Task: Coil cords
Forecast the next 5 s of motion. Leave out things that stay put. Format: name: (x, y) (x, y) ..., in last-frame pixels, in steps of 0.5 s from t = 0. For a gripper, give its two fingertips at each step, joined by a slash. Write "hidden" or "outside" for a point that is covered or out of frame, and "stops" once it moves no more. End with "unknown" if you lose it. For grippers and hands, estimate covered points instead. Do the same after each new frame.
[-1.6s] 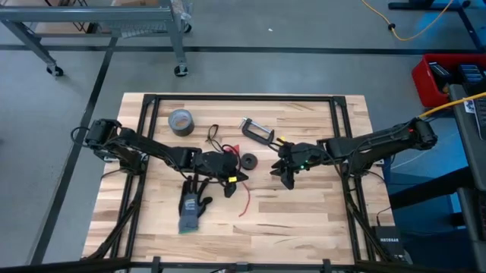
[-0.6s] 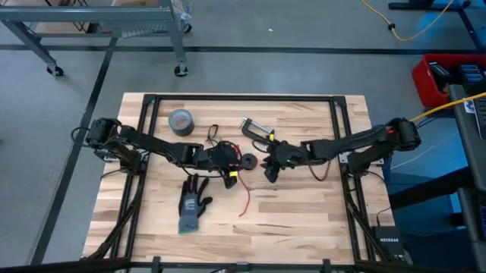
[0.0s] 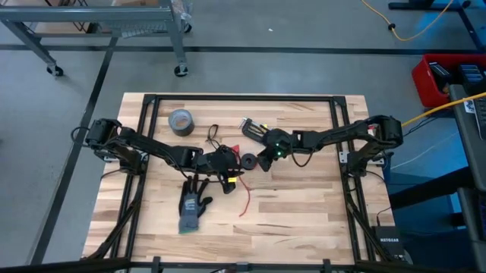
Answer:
black spool of red wire: (248, 162) (247, 161) (245, 161) (244, 161) (244, 161) (242, 161) (242, 158) (244, 153) (249, 139) (259, 130) (273, 127)
robot's left gripper: (243, 168)/(244, 172) (243, 169)/(244, 173) (243, 169)/(244, 173) (243, 169)/(244, 173) (243, 169)/(244, 173) (243, 169)/(244, 173) (239, 169)/(240, 173) (238, 167)/(239, 171) (238, 165)/(239, 169) (238, 168)/(240, 171) (254, 156)/(256, 159)
robot's right gripper: (255, 160)/(258, 157) (256, 158)/(259, 155) (252, 163)/(255, 160) (249, 161)/(251, 158) (249, 160)/(251, 157) (245, 162)/(247, 160) (245, 161)/(245, 161) (246, 159)/(246, 159) (252, 146)/(252, 145) (267, 133)/(267, 133) (278, 133)/(278, 133)

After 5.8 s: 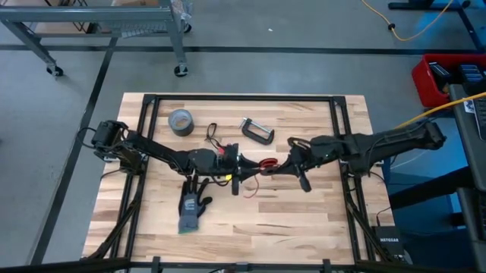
black spool of red wire: (268, 167) (268, 168) (267, 170) (267, 171) (266, 172) (266, 172) (263, 164) (259, 155) (255, 146) (256, 140) (255, 136)
robot's left gripper: (262, 165)/(262, 169) (261, 167)/(261, 171) (258, 167)/(258, 171) (259, 165)/(259, 169) (260, 164)/(260, 168) (260, 166)/(260, 167) (260, 166)/(260, 166) (252, 154)/(252, 154) (246, 142)/(246, 142) (246, 136)/(246, 136) (245, 133)/(245, 133)
robot's right gripper: (275, 171)/(275, 171) (276, 176)/(276, 175) (276, 177)/(276, 176) (275, 178)/(275, 177) (273, 178)/(273, 178) (273, 179)/(273, 179) (273, 181)/(272, 177) (277, 180)/(275, 172) (266, 165)/(267, 158) (255, 165)/(257, 158) (251, 161)/(253, 154)

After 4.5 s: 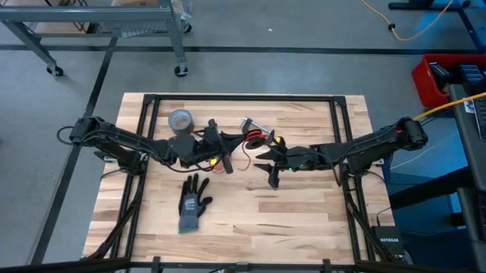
black spool of red wire: (256, 140) (255, 136) (255, 138) (255, 140) (254, 142) (252, 144) (251, 149) (251, 152) (251, 145) stops
robot's left gripper: (246, 136)/(246, 136) (245, 133)/(245, 133) (245, 132)/(245, 132) (246, 134)/(246, 134) (245, 138)/(245, 138) (244, 140)/(244, 140) (243, 146)/(243, 146) (244, 149)/(244, 149) (244, 142)/(244, 142) stops
robot's right gripper: (255, 165)/(257, 158) (251, 161)/(253, 154) (248, 161)/(250, 156) (254, 157)/(254, 157) (270, 148)/(270, 147) (286, 140)/(286, 140) (293, 133)/(293, 132) (275, 137)/(275, 137) (267, 148)/(267, 148) (263, 152)/(263, 152) (251, 158)/(251, 158)

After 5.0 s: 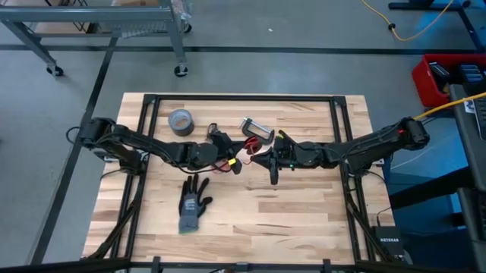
black spool of red wire: (253, 146) (259, 146) (259, 147) (259, 148) (259, 149) (260, 149) (259, 149) (259, 147) (258, 136) (259, 130) (259, 130)
robot's left gripper: (246, 143)/(246, 143) (252, 143)/(252, 143) (253, 141)/(253, 141) (251, 143)/(251, 143) (250, 147)/(250, 147) (250, 147)/(250, 147) (252, 148)/(252, 148) (251, 145)/(251, 145) (250, 133)/(250, 133) (250, 129)/(250, 129) (250, 129)/(250, 129)
robot's right gripper: (251, 158)/(251, 158) (248, 161)/(248, 161) (252, 163)/(253, 163) (258, 161)/(258, 161) (262, 158)/(262, 158) (261, 161)/(262, 159) (260, 163)/(263, 159) (261, 168)/(262, 164) (258, 167)/(260, 163) (248, 170)/(250, 167) (247, 169)/(248, 165)

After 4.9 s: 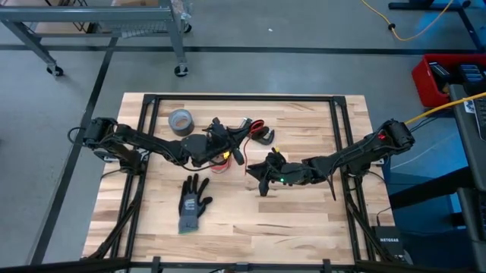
black spool of red wire: (259, 130) (260, 131) (260, 132) (260, 132) (260, 133) (259, 137) (259, 142) (258, 147) (257, 143) (257, 131) (257, 132)
robot's left gripper: (250, 129)/(250, 129) (251, 130)/(251, 130) (251, 131)/(251, 131) (251, 130)/(251, 130) (251, 130)/(251, 130) (251, 137)/(251, 137) (250, 142)/(250, 142) (250, 144)/(250, 144) (250, 140)/(250, 140) (249, 130)/(249, 130) (249, 131)/(249, 131)
robot's right gripper: (247, 170)/(248, 166) (247, 164)/(249, 161) (247, 164)/(249, 161) (245, 166)/(247, 163) (245, 167)/(246, 165) (248, 167)/(248, 167) (263, 156)/(263, 155) (266, 156)/(266, 156) (259, 174)/(261, 168) (248, 171)/(252, 165) (242, 172)/(246, 167)

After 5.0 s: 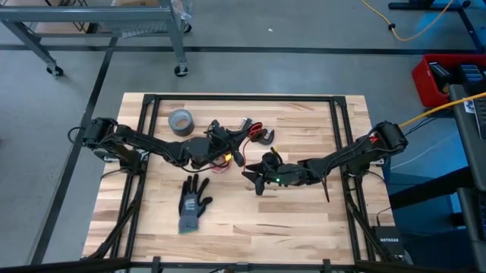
black spool of red wire: (257, 132) (257, 132) (257, 133) (257, 138) (255, 146) (252, 150) (250, 140) (253, 136) (254, 134) (254, 135) (254, 138)
robot's left gripper: (249, 131)/(249, 131) (249, 131)/(249, 131) (249, 131)/(249, 131) (250, 135)/(250, 135) (248, 143)/(248, 143) (246, 147)/(246, 147) (244, 137)/(244, 137) (247, 133)/(247, 133) stops
robot's right gripper: (242, 172)/(246, 167) (242, 170)/(245, 167) (243, 169)/(244, 168) (247, 169)/(247, 169) (257, 161)/(257, 161) (263, 150)/(263, 150) (259, 169)/(261, 166) (248, 170)/(252, 164) (242, 171)/(245, 165) stops

